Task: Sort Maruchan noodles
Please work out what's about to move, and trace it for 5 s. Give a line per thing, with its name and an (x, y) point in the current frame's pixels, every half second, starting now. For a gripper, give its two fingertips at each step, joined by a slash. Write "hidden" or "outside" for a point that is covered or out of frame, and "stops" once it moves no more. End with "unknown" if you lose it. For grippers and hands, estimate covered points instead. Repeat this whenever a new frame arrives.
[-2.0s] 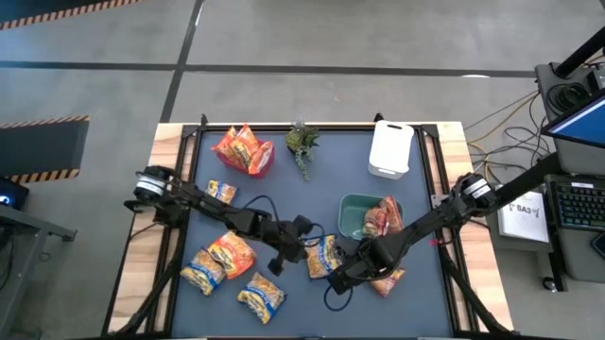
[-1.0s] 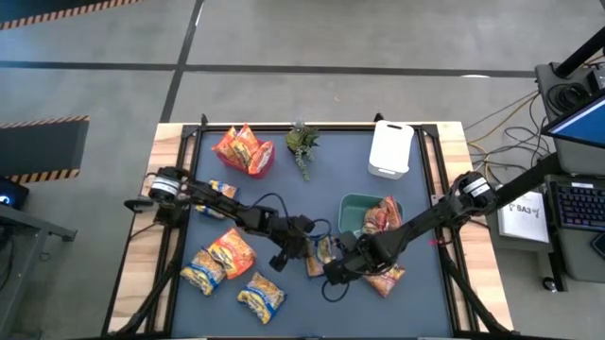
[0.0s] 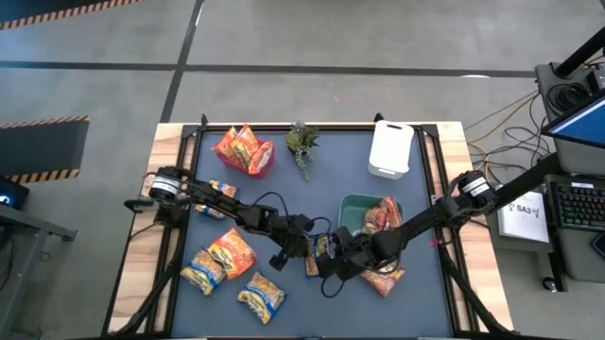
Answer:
blue and yellow noodle packet: (319, 255) (319, 248) (320, 239) (321, 230) (340, 179) hidden hidden (393, 144) stops
robot's left gripper: (306, 255)/(306, 255) (306, 255)/(306, 255) (299, 249)/(299, 249) (284, 249)/(284, 249) (286, 228)/(286, 228) (279, 213)/(279, 213) (267, 209)/(267, 209) stops
robot's right gripper: (316, 259)/(327, 253) (319, 255)/(323, 253) (319, 254)/(320, 253) (323, 237)/(324, 236) (345, 182)/(346, 181) (367, 143)/(367, 142) (388, 135)/(388, 134) (395, 130)/(395, 129) (393, 131)/(393, 130) (390, 144)/(391, 144) (395, 159)/(399, 154)

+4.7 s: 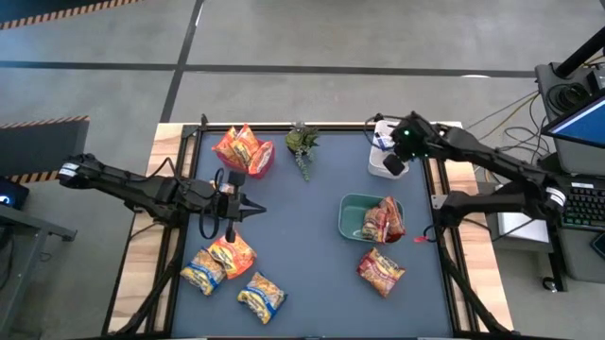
robot's left gripper: (267, 209)/(267, 209) (267, 209)/(267, 209) (267, 209)/(267, 209) (267, 209)/(267, 209) (267, 209)/(267, 209) (267, 209)/(267, 209) (267, 209)/(267, 209) (270, 223)/(270, 223) (246, 254)/(246, 255) (239, 261)/(239, 272) (247, 257)/(249, 269)
robot's right gripper: (394, 148)/(395, 147) (395, 163)/(401, 154) (388, 155)/(393, 146) (389, 147)/(389, 147) (387, 134)/(387, 134) (380, 140)/(380, 140) (358, 164)/(358, 164) (358, 177)/(358, 177) (354, 176)/(354, 176) (354, 176)/(354, 176) (350, 173)/(350, 173)

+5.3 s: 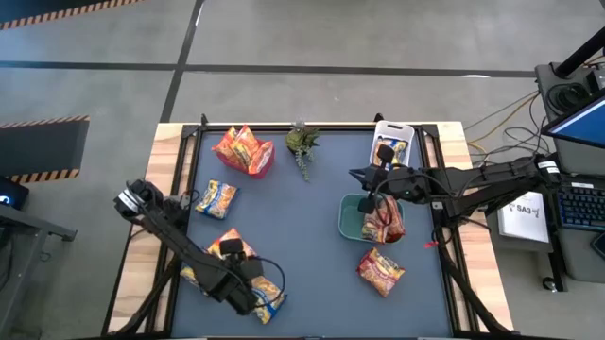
orange noodle packet: (232, 254) (232, 252) (232, 251) (235, 247) (250, 229) (259, 214) (265, 206) (267, 210) (268, 211) (269, 211) (279, 211)
robot's left gripper: (247, 262)/(249, 274) (243, 260)/(247, 271) (243, 261)/(246, 268) (252, 255)/(252, 255) (263, 234)/(263, 234) (272, 205)/(272, 205) (272, 204)/(273, 206) (269, 206)/(272, 212) (261, 212)/(261, 213) (259, 209)/(259, 209) (279, 223)/(279, 223)

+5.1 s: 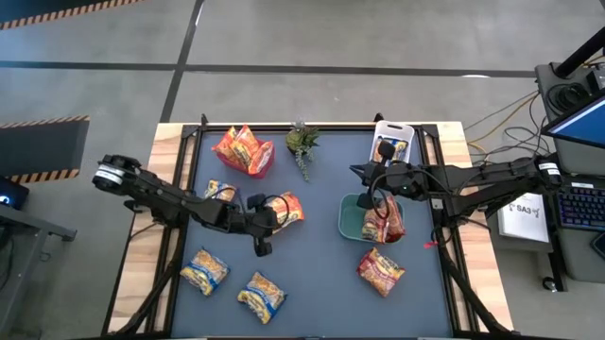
robot's left gripper: (281, 226)/(281, 226) (271, 209)/(273, 215) (268, 198)/(271, 210) (264, 194)/(266, 205) (259, 196)/(262, 206) (262, 194)/(266, 203) (264, 198)/(268, 207) (270, 203)/(274, 211) (276, 204)/(282, 213) (282, 207)/(287, 216) (283, 209)/(286, 215)
robot's right gripper: (350, 168)/(350, 168) (350, 168)/(350, 168) (331, 182)/(331, 182) (293, 199)/(293, 199) (285, 213)/(285, 213) (289, 216)/(289, 216) (292, 218)/(292, 218) (297, 222)/(297, 222) stops

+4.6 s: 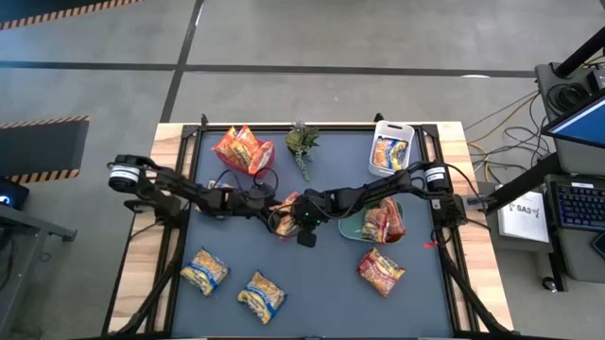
orange noodle packet: (286, 215) (287, 216) (288, 220) (286, 209) (260, 164) (248, 142) stops
robot's left gripper: (282, 208)/(287, 216) (283, 209)/(286, 215) (282, 212)/(283, 214) (280, 208)/(280, 208) (254, 163)/(254, 163) (240, 136)/(240, 136) (246, 140)/(246, 140) (250, 145)/(250, 145) (253, 145)/(254, 146) (250, 140)/(254, 145) (256, 153)/(259, 158)
robot's right gripper: (296, 222)/(296, 222) (295, 224)/(296, 221) (298, 221)/(299, 212) (310, 219)/(311, 211) (320, 209)/(321, 200) stops

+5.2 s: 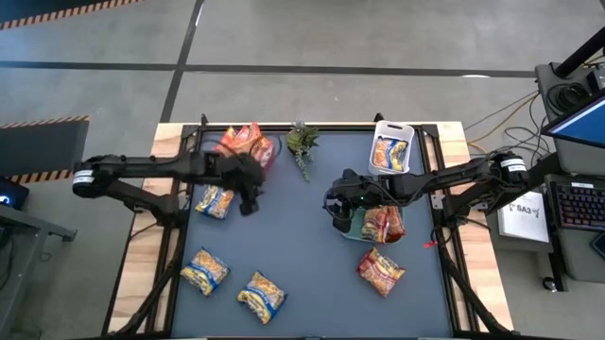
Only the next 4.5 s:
blue and yellow noodle packet: (216, 199) (216, 199) (216, 199) (216, 199) (217, 200) (221, 202) hidden (229, 202) (268, 217) (274, 228)
robot's left gripper: (262, 186)/(263, 191) (234, 204)/(237, 208) (226, 196)/(230, 199) (230, 195)/(236, 200) (231, 195)/(236, 199) (237, 200)/(237, 200) (248, 208)/(248, 208) (222, 196)/(222, 196) (264, 219)/(264, 219) (263, 230)/(263, 230)

